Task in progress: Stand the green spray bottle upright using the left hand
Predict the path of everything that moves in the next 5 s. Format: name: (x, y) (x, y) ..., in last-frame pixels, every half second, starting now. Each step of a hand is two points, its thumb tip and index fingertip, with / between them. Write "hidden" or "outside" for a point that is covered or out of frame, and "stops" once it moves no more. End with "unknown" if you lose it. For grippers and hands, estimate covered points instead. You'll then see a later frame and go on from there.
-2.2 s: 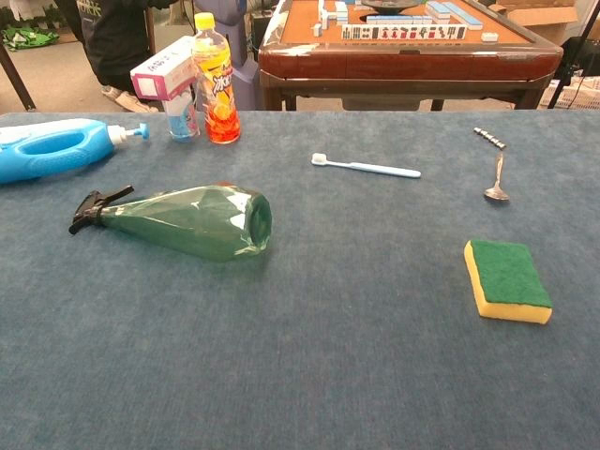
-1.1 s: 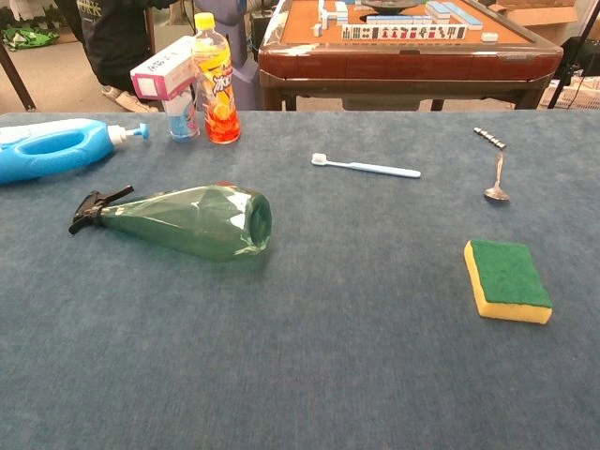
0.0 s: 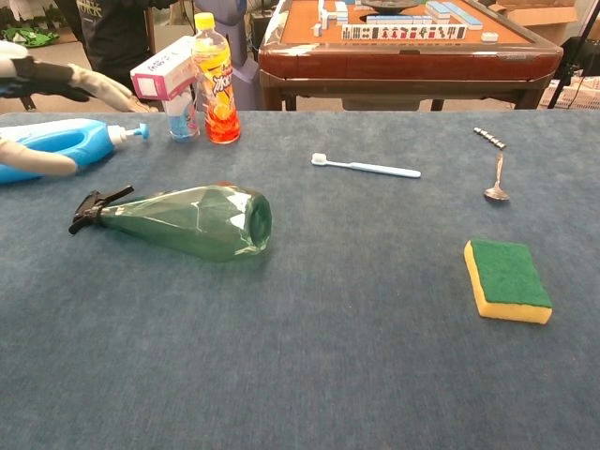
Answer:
green spray bottle: (186, 221) (186, 221) (186, 221) (182, 230) (121, 243) (42, 252) (21, 244) stops
left robot hand: (73, 168)/(142, 109) (180, 160)/(214, 138) (246, 176)/(254, 171) (242, 239)/(247, 220) (159, 262)/(172, 237) (53, 281)/(72, 255) outside (43, 176)/(56, 199) (54, 137)/(36, 158) (56, 158)/(21, 170) (78, 173)/(37, 187)

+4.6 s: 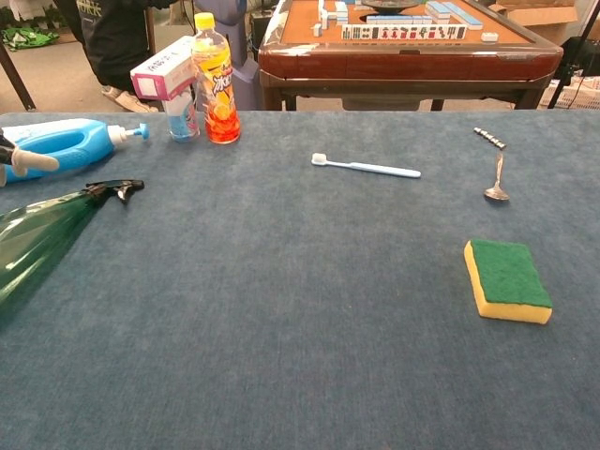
green spray bottle: (22, 247) (22, 247) (37, 249) (46, 250) (48, 248) (49, 248) (49, 248) (49, 248) (50, 211) (84, 162) (111, 129)
left robot hand: (56, 165)/(21, 174) (85, 176)/(43, 191) (133, 194)/(95, 206) (157, 222)/(135, 213) (142, 249)/(138, 210) (119, 256)/(113, 212) (97, 267)/(90, 221) (80, 274)/(82, 225) (74, 236)/(90, 188) (107, 177)/(114, 117) (133, 132)/(125, 65)

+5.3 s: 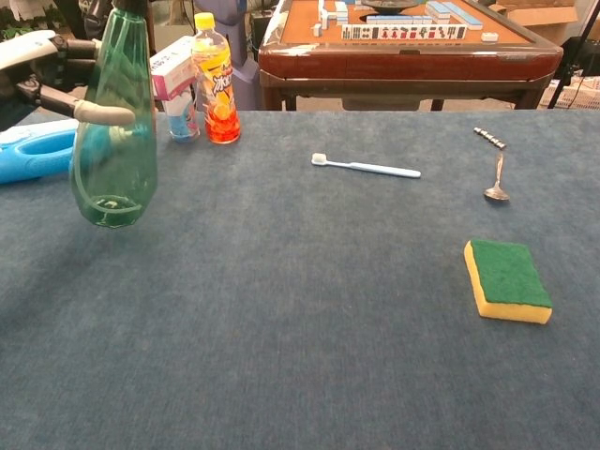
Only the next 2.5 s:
green spray bottle: (115, 124) (115, 139) (93, 138) (79, 143) stops
left robot hand: (132, 118)/(118, 58) (130, 144)/(117, 88) (106, 135)/(97, 90) (82, 113)/(89, 81) (56, 101)/(67, 70) outside

